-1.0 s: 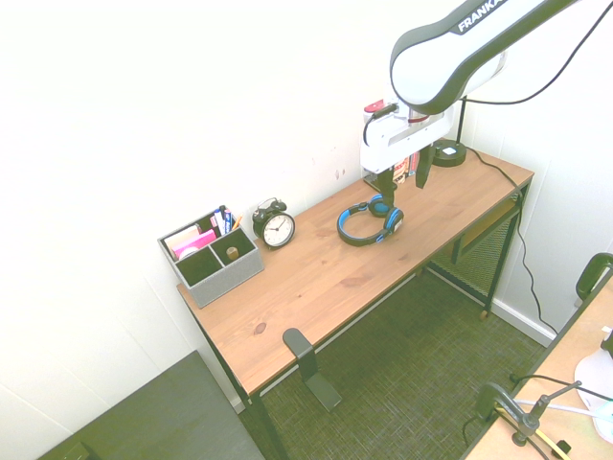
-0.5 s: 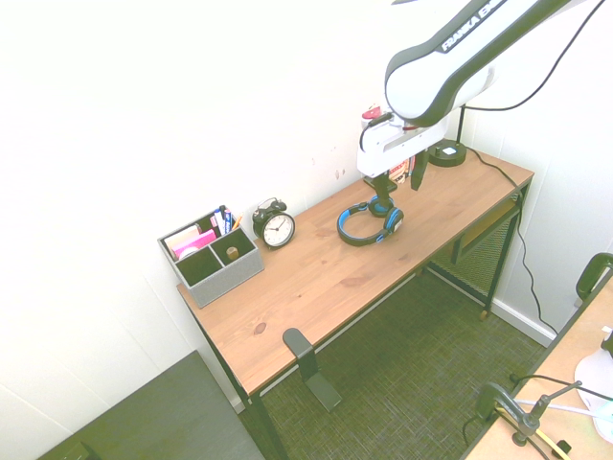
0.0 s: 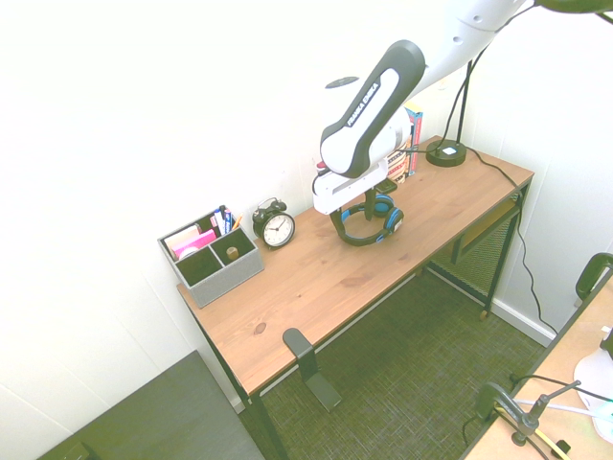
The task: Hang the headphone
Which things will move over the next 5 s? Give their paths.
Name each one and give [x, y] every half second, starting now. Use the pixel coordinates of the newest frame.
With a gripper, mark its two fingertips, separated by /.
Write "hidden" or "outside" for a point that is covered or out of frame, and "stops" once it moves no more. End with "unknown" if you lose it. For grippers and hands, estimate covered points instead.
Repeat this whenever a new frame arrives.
black and blue headphones: [371, 220] [370, 221] [369, 221] [367, 221] [359, 216] [365, 225] [372, 297] [375, 372] [362, 394] [350, 405] [337, 407]
robot gripper: [343, 237]/[369, 219] [340, 240]/[360, 226] [337, 243]/[352, 232] [333, 242]/[343, 235] [326, 227]/[334, 224] [326, 229]/[332, 227] [330, 302]/[337, 299] [332, 379]/[338, 375] [319, 401]/[326, 397] [311, 411]/[323, 402] [306, 413]/[327, 397]

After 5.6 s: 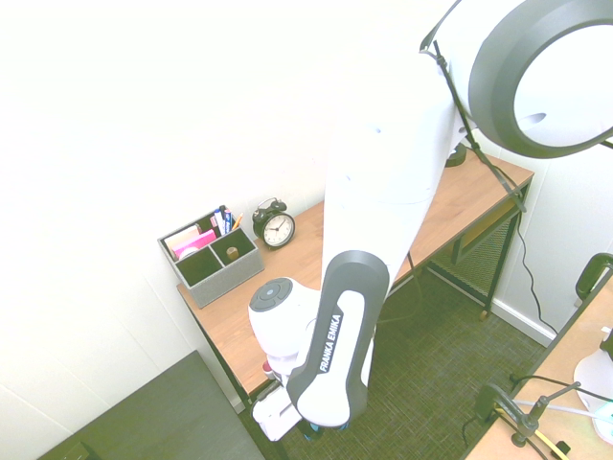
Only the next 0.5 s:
robot gripper: [300, 415]/[331, 390] [310, 373]/[343, 342]

